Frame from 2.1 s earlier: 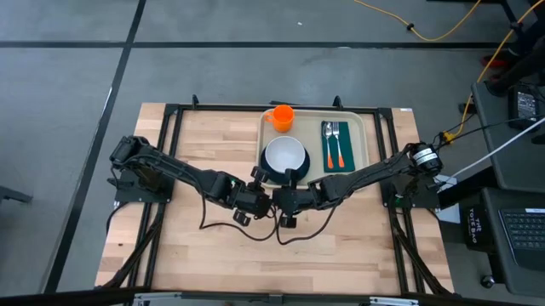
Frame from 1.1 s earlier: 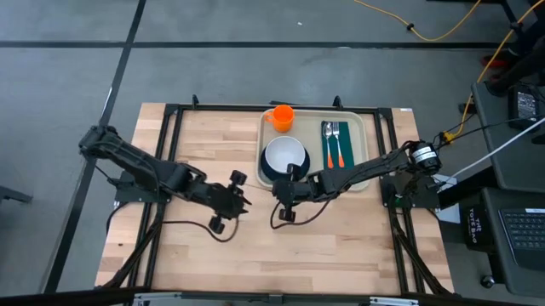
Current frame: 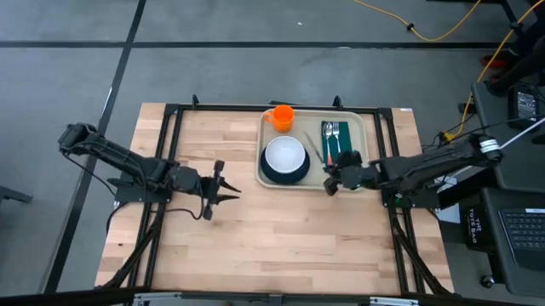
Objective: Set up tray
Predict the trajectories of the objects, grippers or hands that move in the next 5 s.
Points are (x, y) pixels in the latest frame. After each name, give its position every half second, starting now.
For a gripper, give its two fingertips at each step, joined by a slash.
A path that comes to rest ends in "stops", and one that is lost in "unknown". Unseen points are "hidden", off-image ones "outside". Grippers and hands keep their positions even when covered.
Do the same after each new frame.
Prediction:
orange-handled knife: (317, 152) (339, 150) (351, 147) (351, 140) (349, 141) (348, 144) stops
robot's left gripper: (240, 193)/(239, 198) (243, 184)/(243, 189) (243, 180)/(243, 184) (243, 174)/(243, 179) stops
robot's right gripper: (323, 169)/(323, 168) (344, 154)/(345, 154) (352, 154)/(353, 154) (352, 147)/(352, 147) (349, 147)/(350, 147) (348, 151)/(349, 151) stops

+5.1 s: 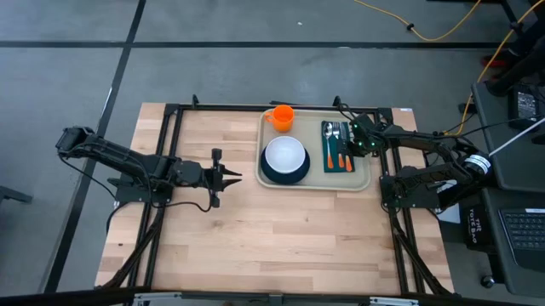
robot's left gripper: (242, 175)/(242, 179) (242, 175)/(242, 179) (242, 175)/(242, 179) (242, 175)/(242, 179) (242, 177)/(242, 181) (243, 176)/(242, 179) (244, 171)/(244, 171) (235, 162)/(235, 162) (220, 159)/(220, 159) (218, 155)/(218, 155) (217, 148)/(217, 149)
robot's right gripper: (345, 153)/(347, 153) (345, 153)/(347, 154) (345, 153)/(347, 154) (345, 153)/(347, 153) (346, 152)/(348, 153) (351, 141)/(353, 140) (357, 136)/(357, 136) (330, 154)/(330, 154) (326, 156)/(326, 156) (329, 164)/(329, 163) (348, 165)/(348, 164)

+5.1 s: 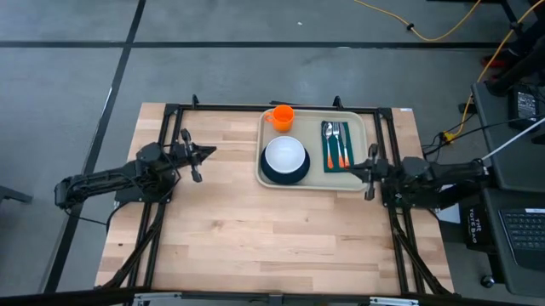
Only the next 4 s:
robot's right gripper: (346, 167)/(346, 167) (342, 180)/(341, 180) (341, 185)/(341, 184) (342, 180)/(342, 180) stops

